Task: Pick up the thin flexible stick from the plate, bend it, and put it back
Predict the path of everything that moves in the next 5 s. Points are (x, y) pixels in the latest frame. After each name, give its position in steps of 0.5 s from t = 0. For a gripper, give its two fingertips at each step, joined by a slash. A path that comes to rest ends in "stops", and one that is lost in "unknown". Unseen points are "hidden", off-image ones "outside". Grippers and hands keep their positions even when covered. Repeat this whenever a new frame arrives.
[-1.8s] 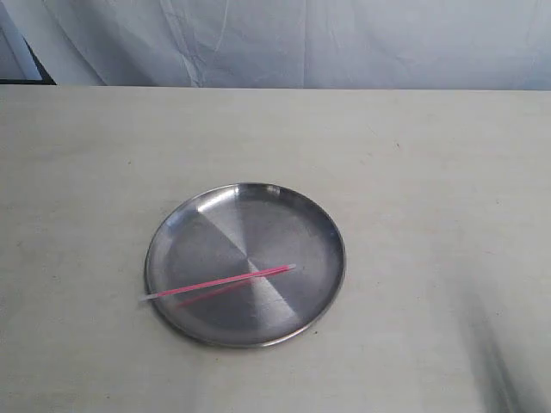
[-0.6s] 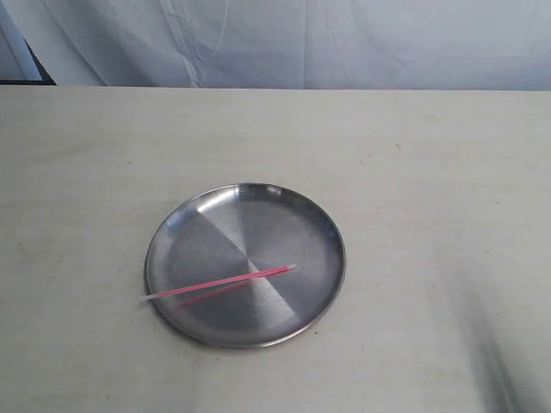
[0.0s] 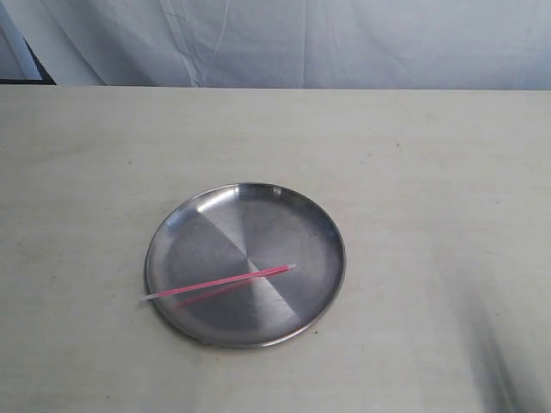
thin pink flexible stick: (219, 282) (219, 282) (219, 282) (219, 282) (219, 282) (219, 282) (219, 282) (215, 276) (228, 242) (253, 202) (270, 197)
robot's left gripper: outside (91, 183)/(110, 192) (171, 232)/(189, 257) (177, 257)/(194, 282) (176, 271)/(191, 300) (172, 280)/(187, 308) (173, 280)/(189, 308) (174, 282)/(188, 307) (182, 282)/(184, 285) (224, 234)/(226, 237) (231, 234)/(233, 237)

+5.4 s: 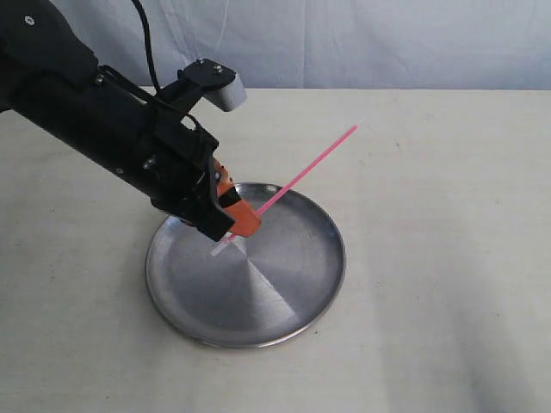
thin pink flexible stick: (288, 187) (295, 163) (298, 166) (302, 168) (305, 170) (307, 170) (309, 171) stops
robot's left gripper: (254, 227)/(256, 230) (261, 208)/(263, 210) (263, 207)/(265, 210) (266, 210)/(268, 213) (274, 210)/(276, 213) (275, 210)/(277, 213) (275, 212)/(277, 214) (275, 212)/(277, 215) (272, 215)/(273, 218) (270, 211)/(272, 214) (270, 210)/(272, 213)
robot's right gripper: outside (395, 113)/(404, 143) (360, 90)/(372, 125) (336, 65)/(360, 100) (344, 76)/(363, 100) (359, 93)/(359, 93) (359, 90)/(363, 96) (351, 78)/(381, 112) outside/(433, 35) (376, 84)/(407, 122) (343, 114)/(361, 138)

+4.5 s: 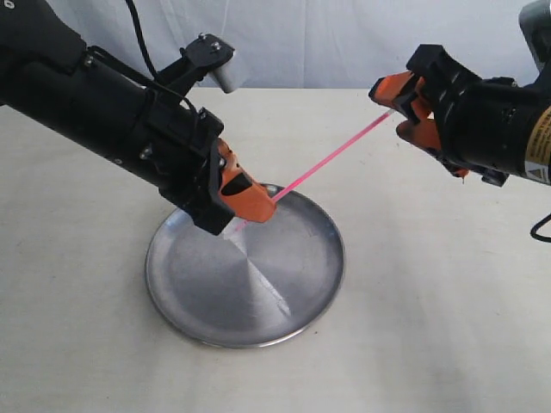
thin pink flexible stick: (311, 172) (310, 175) (309, 179) (305, 180) (299, 181) (298, 175) (301, 182) (302, 194) (301, 207) (300, 214) (297, 214)
robot's left gripper: (270, 211)/(272, 214) (270, 210)/(272, 213) (269, 212)/(271, 215) (264, 222)/(277, 244) (259, 224)/(273, 246) (262, 231)/(263, 234) (277, 231)/(277, 234) (282, 233)/(283, 236) (281, 249)/(281, 252) (292, 232)/(292, 234) (284, 217)/(285, 219)
robot's right gripper: (371, 86)/(402, 125) (343, 118)/(358, 138) (344, 128)/(346, 131) (343, 128)/(345, 131) (337, 125)/(339, 128) (334, 118)/(336, 121) (337, 127)/(339, 130) (326, 139)/(328, 141) (302, 162)/(304, 164) (291, 200)/(294, 201) (287, 207)/(290, 207)

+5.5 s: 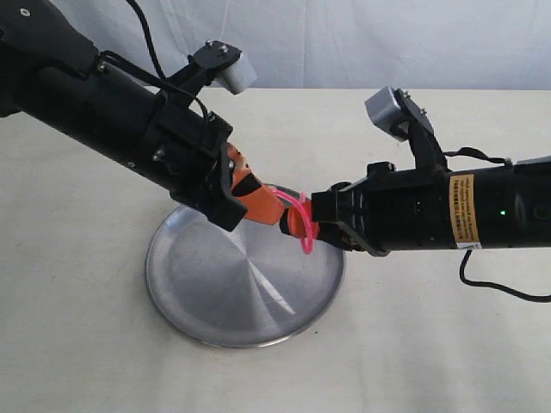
thin pink flexible stick: (294, 213) (284, 218) (279, 230) (275, 241) (273, 247) (273, 249) (273, 248) (274, 247) (278, 259) stops
robot's left gripper: (279, 214)/(280, 216) (268, 215)/(269, 217) (268, 222)/(269, 223) (267, 230)/(268, 231) (267, 237)/(268, 238) (267, 240)/(268, 241) (267, 240)/(268, 242) (267, 240)/(268, 242) (273, 259)/(275, 260) (274, 263)/(275, 264) (273, 264)/(274, 265)
robot's right gripper: (277, 222)/(280, 222) (274, 231)/(276, 231) (266, 248)/(268, 247) (262, 256)/(264, 255) (263, 267)/(265, 265) (264, 268)/(265, 264) (264, 266)/(265, 261) (265, 265)/(265, 260) (272, 275)/(272, 270) (271, 282)/(271, 277) (269, 281)/(269, 276)

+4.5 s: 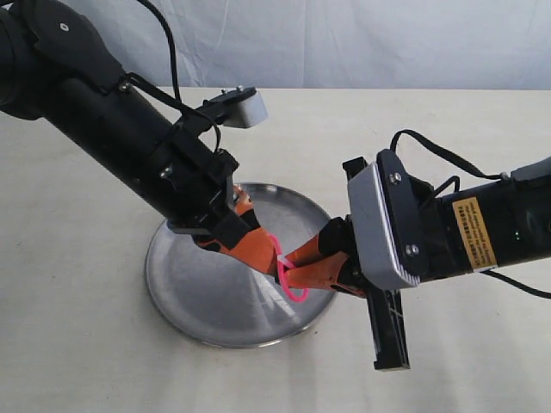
thin pink flexible stick: (279, 264) (277, 261) (269, 244) (267, 231) (260, 223) (242, 220) (241, 241) (240, 262) (239, 275) stops
robot's left gripper: (274, 263)/(275, 264) (273, 264)/(274, 265) (267, 241)/(268, 242) (253, 224)/(254, 226) (233, 229)/(234, 230) (220, 219)/(222, 220) (205, 231)/(232, 255) (107, 68)/(107, 68) outside outside outside
robot's right gripper: (271, 282)/(271, 277) (269, 281)/(269, 276) (265, 249)/(266, 245) (269, 233)/(271, 232) (269, 220)/(308, 214) (325, 143)/(374, 145) (328, 141)/(378, 144) (354, 148)/(355, 148) (385, 186)/(385, 186) (386, 157)/(387, 158) (385, 157)/(386, 157)

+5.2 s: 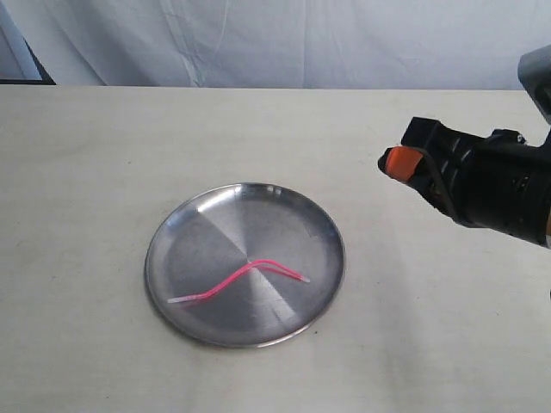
robot's right gripper: (385, 157)/(385, 157) (385, 157)/(385, 157) (385, 157)/(385, 157) (385, 157)/(385, 157) (397, 145)/(397, 145) outside outside outside outside outside outside

